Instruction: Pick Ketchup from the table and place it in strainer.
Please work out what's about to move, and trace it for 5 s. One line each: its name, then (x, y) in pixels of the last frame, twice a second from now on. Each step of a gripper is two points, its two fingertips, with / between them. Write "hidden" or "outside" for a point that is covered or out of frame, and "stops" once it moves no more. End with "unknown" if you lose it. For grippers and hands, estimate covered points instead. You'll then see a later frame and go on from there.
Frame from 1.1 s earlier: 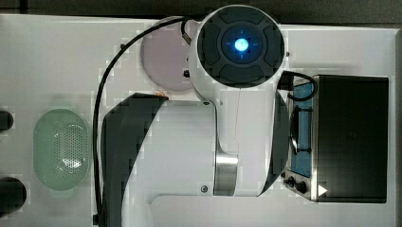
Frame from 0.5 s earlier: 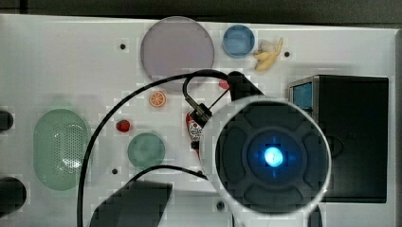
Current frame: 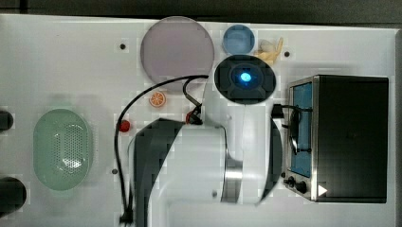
red ketchup bottle: (197, 134) hidden hidden hidden hidden hidden hidden hidden (60, 144) (62, 145) (64, 146)
gripper: (234, 153)/(203, 131) (224, 141)/(193, 134) (219, 126)/(190, 126) (217, 135)/(191, 138) (215, 139)/(192, 141) (211, 137)/(193, 139) (212, 132)/(189, 134) (144, 118)/(116, 122) (83, 146)/(58, 148) (74, 152)/(46, 151) (75, 152)/(45, 146)

